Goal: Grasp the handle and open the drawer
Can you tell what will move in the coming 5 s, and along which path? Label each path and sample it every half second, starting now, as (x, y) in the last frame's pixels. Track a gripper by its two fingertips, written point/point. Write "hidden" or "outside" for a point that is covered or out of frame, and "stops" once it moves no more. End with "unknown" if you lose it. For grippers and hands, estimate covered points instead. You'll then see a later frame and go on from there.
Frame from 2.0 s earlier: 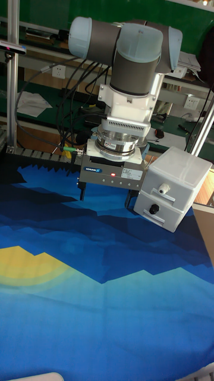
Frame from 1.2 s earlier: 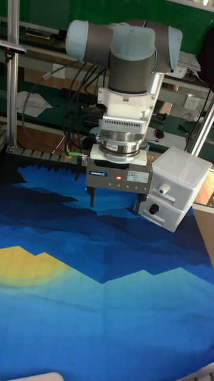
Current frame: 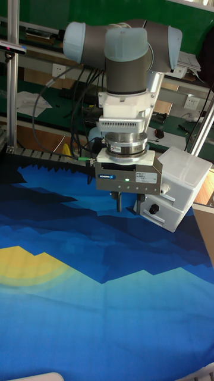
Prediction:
robot gripper: (119, 212)/(138, 214) (133, 210)/(141, 211) (144, 207)/(150, 207) (154, 204)/(159, 204) (155, 201)/(160, 201) (154, 196)/(158, 197) (153, 195)/(156, 196) (159, 201)/(163, 202) (163, 205)/(167, 205) (165, 203)/(168, 204) (161, 206)/(165, 206)

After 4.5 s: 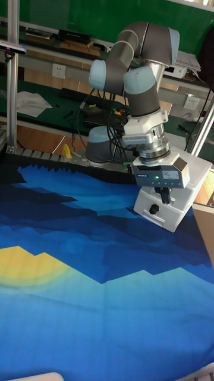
robot gripper: (165, 203)/(168, 204) (161, 206)/(165, 206) (158, 209)/(162, 209) (157, 211)/(161, 211) (155, 210)/(159, 210) (152, 211)/(156, 212) (153, 210)/(157, 210) (152, 210)/(156, 210) (154, 210)/(159, 210) (157, 210)/(161, 210) (159, 210)/(163, 210)

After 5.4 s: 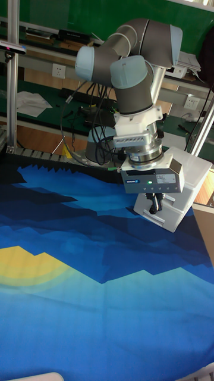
robot gripper: (156, 210)/(160, 211) (156, 203)/(161, 203) (157, 196)/(161, 196) (158, 193)/(164, 193) (161, 197)/(169, 196) (160, 196)/(170, 195) (156, 193)/(169, 191) (154, 194)/(168, 192) (153, 196)/(167, 194) (154, 193)/(168, 192) (155, 191)/(169, 191)

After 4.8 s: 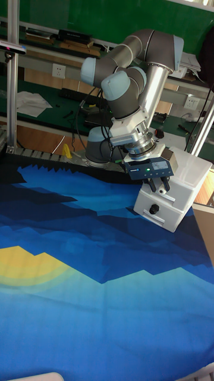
robot gripper: (154, 191)/(168, 190) (156, 191)/(170, 191) (157, 193)/(169, 192) (157, 195)/(167, 194) (157, 194)/(167, 194) (157, 194)/(167, 194) (157, 194)/(167, 194) (157, 194)/(167, 194) (158, 194)/(168, 194) (158, 195)/(168, 195) (159, 196)/(169, 196)

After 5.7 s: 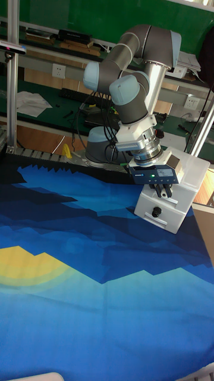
translucent drawer with white knob: (172, 186) (172, 187) (171, 188) (171, 188) (170, 189) (169, 189) (168, 190) (168, 191) (167, 192) (167, 193) (167, 194)
robot gripper: (159, 197)/(170, 197) (159, 197)/(169, 198) (158, 198)/(168, 198) (157, 198)/(167, 199) (156, 198)/(166, 199) (155, 199)/(165, 200) (154, 200)/(165, 201) (154, 201)/(165, 202) (153, 202)/(164, 203) (153, 204)/(164, 204) (153, 205)/(164, 206)

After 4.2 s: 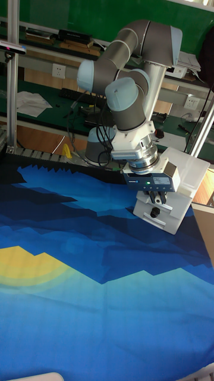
translucent drawer with white knob: (167, 193) (167, 194) (167, 195) (167, 196) (168, 197) (167, 198) (167, 198) (167, 198) (167, 198) (166, 199) (165, 200)
white plastic drawer cabinet: (172, 189) (171, 189) (171, 189) (170, 189) (169, 189) (169, 190) (169, 190) (169, 190) (169, 190) (168, 190) (167, 191)
robot gripper: (153, 203)/(164, 204) (153, 204)/(164, 205) (153, 205)/(164, 206) (154, 207)/(165, 207) (155, 208)/(166, 209) (155, 209)/(166, 210) (154, 209)/(165, 210) (154, 209)/(165, 210) (154, 209)/(165, 210) (153, 210)/(165, 211) (152, 211)/(164, 212)

